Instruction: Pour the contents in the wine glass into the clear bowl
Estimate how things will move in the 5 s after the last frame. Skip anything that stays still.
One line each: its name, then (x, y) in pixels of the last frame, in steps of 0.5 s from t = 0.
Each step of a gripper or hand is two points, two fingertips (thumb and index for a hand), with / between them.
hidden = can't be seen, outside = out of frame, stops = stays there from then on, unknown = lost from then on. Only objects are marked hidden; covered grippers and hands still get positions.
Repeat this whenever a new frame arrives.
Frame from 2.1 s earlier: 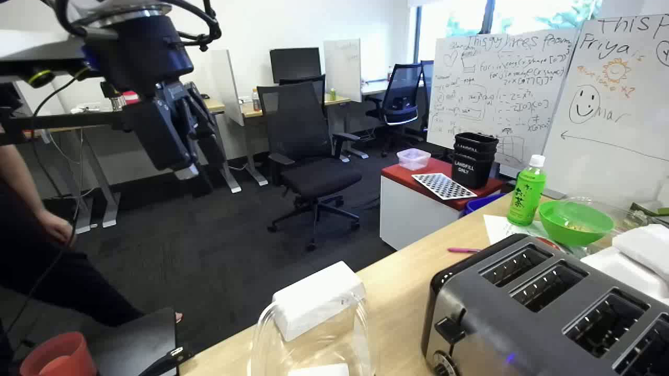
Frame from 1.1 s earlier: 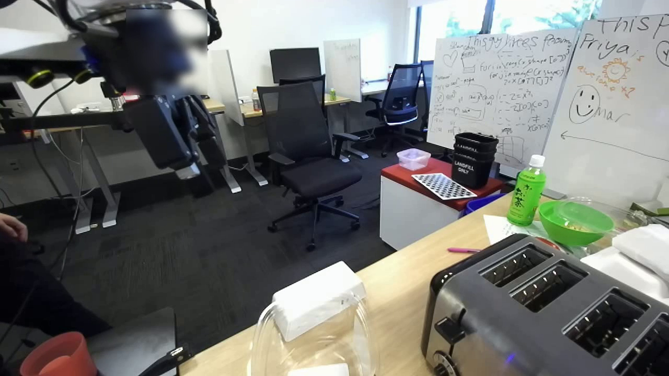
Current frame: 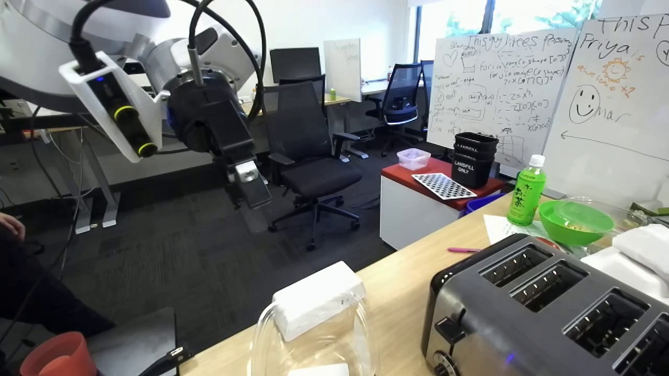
gripper: (267, 203)/(262, 228) (259, 196)/(259, 232) (300, 177)/(291, 251) (368, 236)/(341, 308) (371, 311)/(334, 367) (375, 313)/(337, 369) (434, 344)/outside outside outside outside outside

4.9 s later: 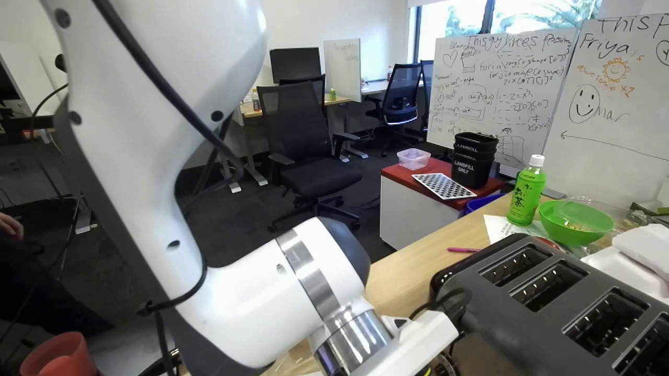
clear plastic bowl: (311, 351) (311, 351) (311, 351) hidden hidden hidden (311, 351) (319, 348) (323, 347) stops

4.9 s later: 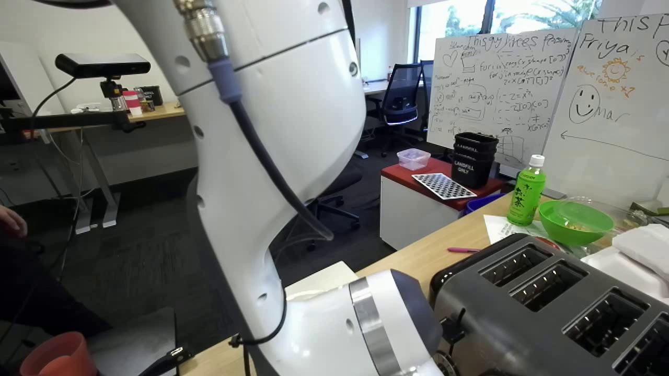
clear plastic bowl: (325, 347) (325, 347) (325, 347) (329, 343) (330, 343) (337, 340) (350, 336) (357, 334) (357, 336) (357, 342) (358, 349)
person's hand: (21, 223)/(24, 236) (13, 217)/(14, 230) (6, 209)/(6, 220) (3, 204)/(3, 214) outside outside outside outside outside outside outside

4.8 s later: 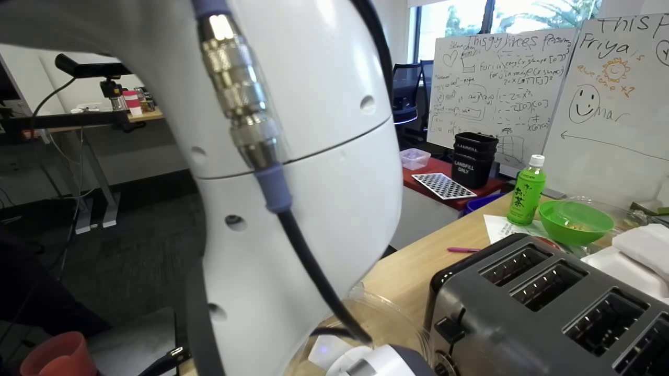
clear plastic bowl: (358, 348) (358, 350) (358, 350) (363, 351) (364, 345) (364, 338) (365, 331) stops

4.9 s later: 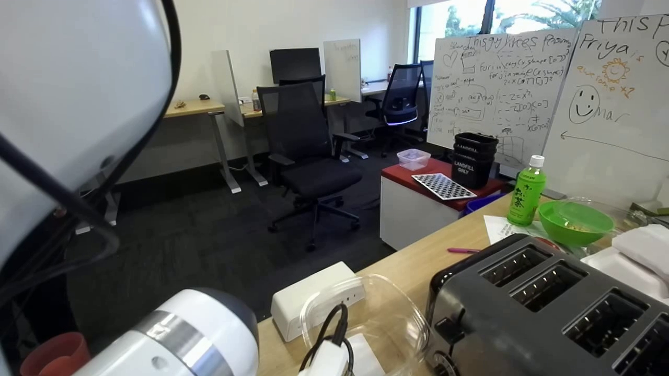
person's hand: outside outside outside outside (41, 206)/(38, 214) (36, 207)/(34, 216) (29, 210)/(28, 220) (27, 214)/(28, 225) outside outside outside

